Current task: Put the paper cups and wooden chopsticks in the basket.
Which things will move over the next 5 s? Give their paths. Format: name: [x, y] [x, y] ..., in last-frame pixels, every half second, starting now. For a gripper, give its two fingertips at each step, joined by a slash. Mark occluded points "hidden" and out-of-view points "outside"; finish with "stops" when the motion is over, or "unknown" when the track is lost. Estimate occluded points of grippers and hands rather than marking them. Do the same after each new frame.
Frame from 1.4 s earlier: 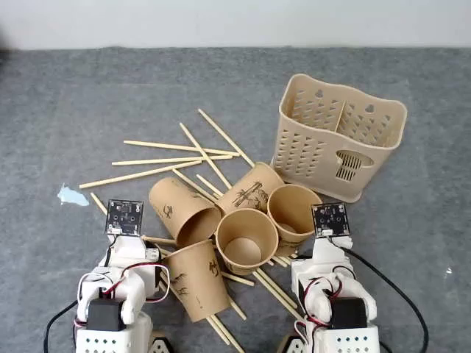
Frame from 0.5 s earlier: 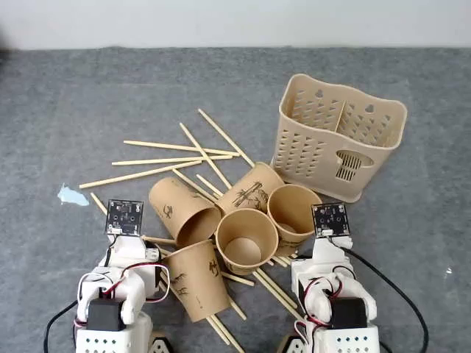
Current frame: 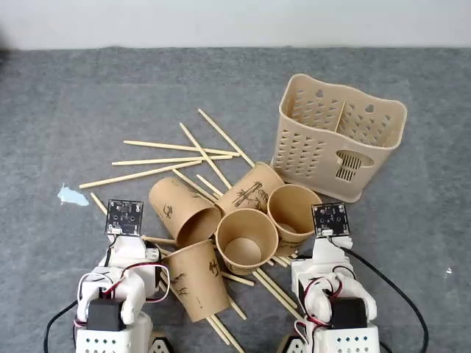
brown paper cup: [294, 219] [294, 219] [294, 219] [294, 219] [294, 219] [294, 219] [293, 202] [291, 182] [349, 136] [387, 107] [390, 103]
brown paper cup: [247, 241] [247, 241] [247, 241] [247, 241] [247, 241] [247, 241] [242, 249] [235, 260] stops
brown paper cup: [250, 193] [250, 193] [250, 193] [250, 193] [250, 193] [250, 193] [244, 189] [236, 182] [246, 194] [252, 201] [252, 201]
right gripper: [318, 249]/[325, 249] [331, 237]/[338, 237] [343, 225]/[351, 225] [356, 213]/[364, 213] [334, 216]/[350, 217] [312, 219]/[335, 220] [312, 204]/[330, 206] [318, 185]/[326, 188] [371, 148]/[378, 150] [405, 122]/[412, 125] [407, 116]/[416, 120]

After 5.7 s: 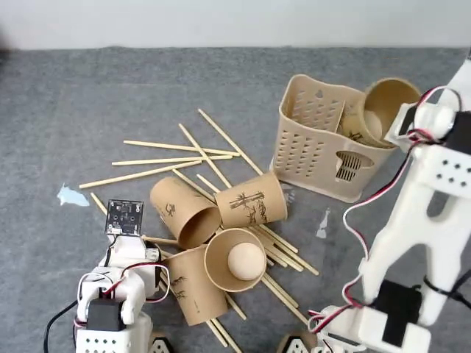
brown paper cup: [381, 114] [366, 129] stops
brown paper cup: [235, 260] [235, 260] [235, 260] [233, 265] [231, 270] [263, 239] [312, 183] [369, 130] [379, 113] [378, 112] [373, 119]
brown paper cup: [197, 285] [197, 285] [197, 285] [193, 289] [190, 293] [184, 295] stops
right gripper: [393, 129]/[409, 133] [372, 132]/[397, 138] [315, 195]/[341, 193] [286, 225]/[309, 218] [257, 255]/[276, 243] [288, 231]/[296, 228] [345, 176]/[354, 175] [398, 130]/[407, 132] [403, 123]/[411, 125] [400, 119]/[416, 122] [382, 124]/[405, 127]

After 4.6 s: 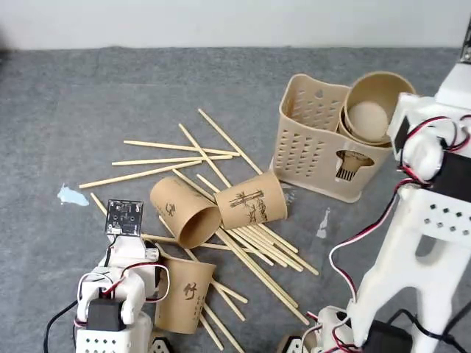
brown paper cup: [378, 113] [372, 121] [369, 125] stops
brown paper cup: [185, 212] [185, 212] [185, 212] [185, 212] [185, 212] [185, 212] [185, 213] [179, 194] [210, 131] [275, 99] [333, 114]
right gripper: [400, 118]/[417, 121] [377, 126]/[402, 129] [337, 152]/[364, 150] [282, 194]/[304, 184] [227, 235]/[245, 217] [213, 236]/[231, 217] [202, 227]/[219, 208] [202, 196]/[208, 191] [237, 136]/[245, 132] [305, 107]/[314, 105] [363, 121]/[371, 122]

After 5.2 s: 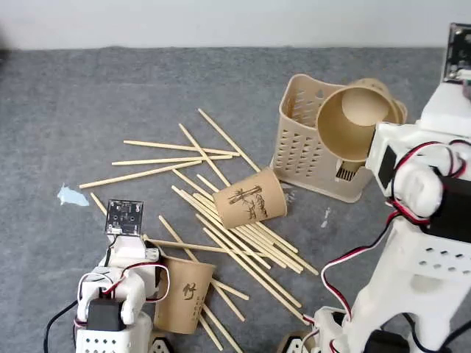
brown paper cup: [355, 121] [361, 121] [366, 121] [370, 121] stops
brown paper cup: [183, 295] [183, 295] [183, 295] [183, 295] [183, 295] [183, 295] [183, 295] [181, 295] [181, 305] [202, 302] [211, 263]
wooden chopstick: [197, 272] [197, 272] [197, 272] [197, 272] [197, 272] [197, 272] [197, 272] [197, 272] [201, 278] [211, 285] [213, 285]
right gripper: [386, 127]/[394, 129] [387, 125]/[402, 128] [389, 122]/[410, 127] [384, 122]/[409, 128] [340, 147]/[366, 145] [258, 224]/[276, 207] [214, 265]/[230, 246] [196, 277]/[210, 256] [194, 283]/[206, 265] [208, 277]/[213, 270] [232, 242]/[238, 236]

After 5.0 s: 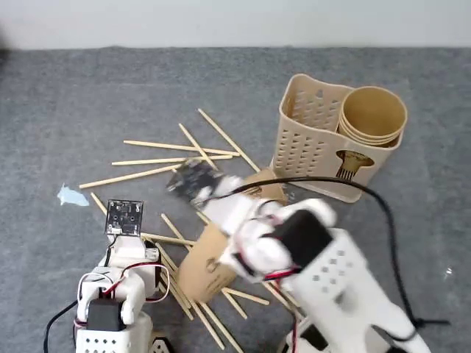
brown paper cup: [211, 263] [285, 170] [374, 100] [403, 89] [394, 99] [379, 112] [373, 117] stops
brown paper cup: [251, 198] [251, 198] [251, 198] [251, 198] [251, 198] [251, 198] [251, 198] [251, 198] [251, 198] [251, 198] [247, 189]
right gripper: [232, 242]/[238, 236] [312, 167]/[319, 162] [397, 112]/[406, 108] [423, 100]/[432, 96] [404, 114]/[417, 100] [377, 131]/[394, 106] [333, 177]/[358, 158] [289, 211]/[319, 203] [272, 204]/[301, 198] [270, 205]/[295, 199] [262, 207]/[275, 202]

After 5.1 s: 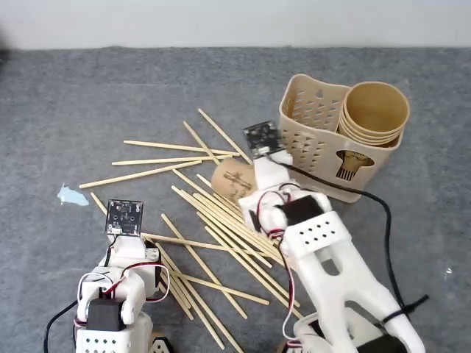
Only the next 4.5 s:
brown paper cup: [247, 187] [245, 185] [235, 182] [271, 124] [428, 88] [408, 93] [400, 101] [377, 113] stops
right gripper: [261, 207]/[271, 203] [255, 204]/[262, 200] [247, 194]/[253, 190] [289, 143]/[297, 137] [439, 110]/[447, 106] [422, 110]/[430, 106] [408, 118]/[425, 104] [405, 108]/[430, 79] [386, 123]/[406, 117] [378, 132]/[389, 129]

